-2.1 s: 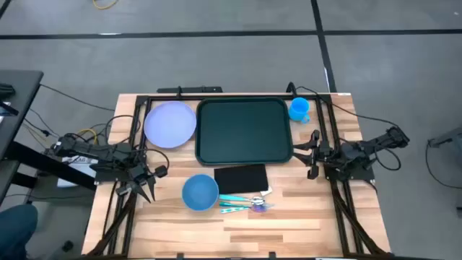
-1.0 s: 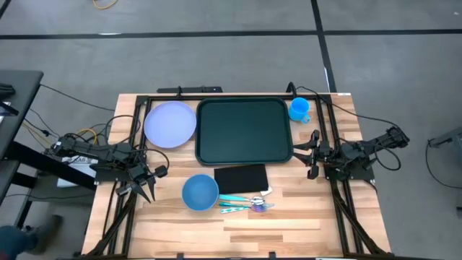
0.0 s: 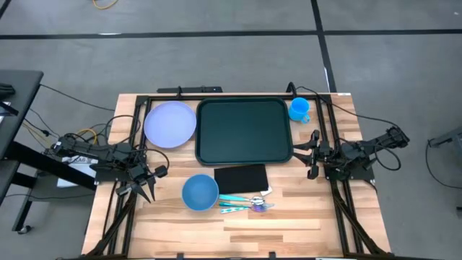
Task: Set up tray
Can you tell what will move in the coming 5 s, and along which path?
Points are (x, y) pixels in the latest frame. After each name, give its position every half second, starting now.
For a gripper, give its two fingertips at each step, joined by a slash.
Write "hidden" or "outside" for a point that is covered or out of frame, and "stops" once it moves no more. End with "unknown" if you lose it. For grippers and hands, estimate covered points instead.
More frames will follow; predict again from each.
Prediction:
robot's left gripper: (154, 202)/(151, 203) (154, 202)/(151, 203) (155, 201)/(152, 202) (156, 200)/(153, 202) (176, 172)/(175, 174) (176, 160)/(175, 162) stops
robot's right gripper: (290, 153)/(291, 147) (290, 153)/(291, 147) (290, 153)/(291, 146) (307, 156)/(306, 148) (314, 115)/(317, 110) (316, 108)/(320, 104) (311, 117)/(316, 113) (302, 109)/(306, 106) (304, 116)/(308, 112) (309, 115)/(312, 112) (307, 119)/(310, 115)

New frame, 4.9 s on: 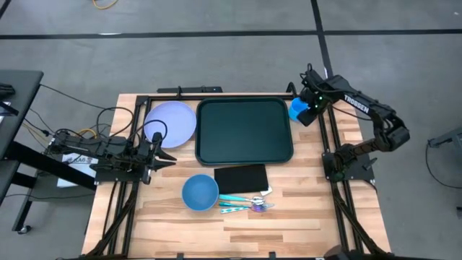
blue mug: (299, 110) (299, 110) (299, 110) (299, 110) (299, 110) (297, 105) (282, 100) (275, 102) stops
robot's right gripper: (308, 119)/(311, 115) (306, 118)/(309, 115) (304, 118)/(308, 115) (305, 118)/(308, 116) (306, 118)/(307, 117) (305, 112)/(306, 111) (292, 108)/(293, 106) (283, 107)/(284, 106) stops

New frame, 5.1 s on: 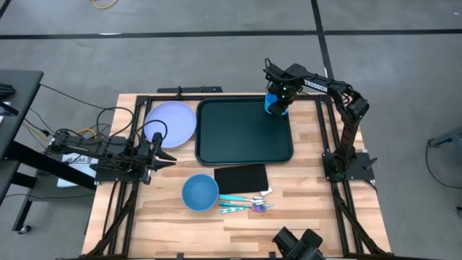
robot's left gripper: (178, 161)/(177, 164) (178, 161)/(177, 164) (178, 161)/(177, 164) (178, 161)/(177, 164) (178, 161)/(177, 164) (178, 155)/(178, 158) (185, 151)/(185, 153) (185, 159)/(186, 162) (179, 149)/(180, 151) (173, 149)/(173, 151) (172, 155)/(173, 158)
robot's right gripper: (282, 109)/(283, 107) (281, 110)/(283, 108) (281, 110)/(283, 108) (283, 110)/(287, 106) (284, 111)/(288, 106) (267, 96)/(271, 91) (264, 103)/(268, 99) (264, 137)/(265, 131) (264, 146)/(266, 139) (265, 146)/(266, 140) (267, 149)/(268, 143)

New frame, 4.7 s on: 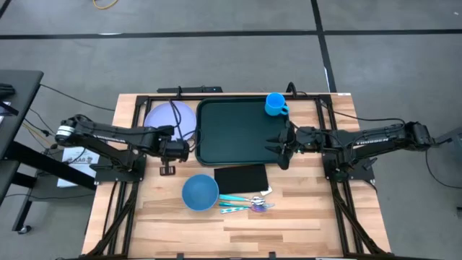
robot's left gripper: (174, 152)/(174, 153) (171, 155)/(172, 161) (167, 136)/(170, 145) (178, 139)/(180, 148) (173, 140)/(175, 148) (176, 143)/(177, 152) stops

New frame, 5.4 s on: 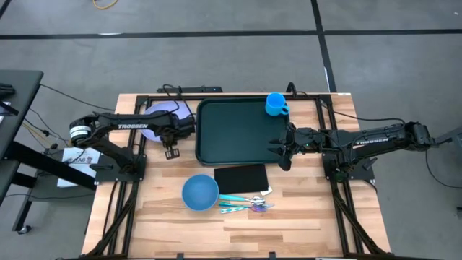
lavender plate: (165, 121) (167, 106) (191, 100) (220, 104) (235, 114) (241, 121) (243, 124) (244, 126) (246, 128) (249, 131) (250, 131)
robot's left gripper: (170, 141)/(170, 142) (173, 131)/(173, 131) (194, 126)/(194, 126) (223, 130)/(223, 130) (235, 139)/(235, 139) (239, 145)/(239, 145) (240, 147)/(240, 147) (240, 150)/(240, 150) (242, 153)/(241, 153) stops

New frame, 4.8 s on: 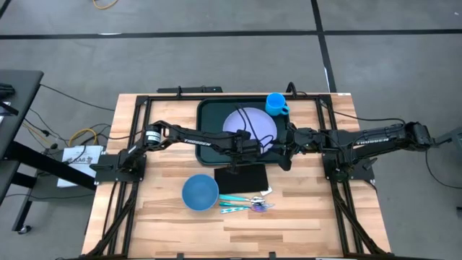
robot's left gripper: (243, 154)/(243, 155) (243, 152)/(243, 155) (242, 152)/(240, 157) (235, 147)/(234, 153) (214, 149)/(213, 156) (197, 154)/(197, 161) (195, 173)/(194, 179) stops

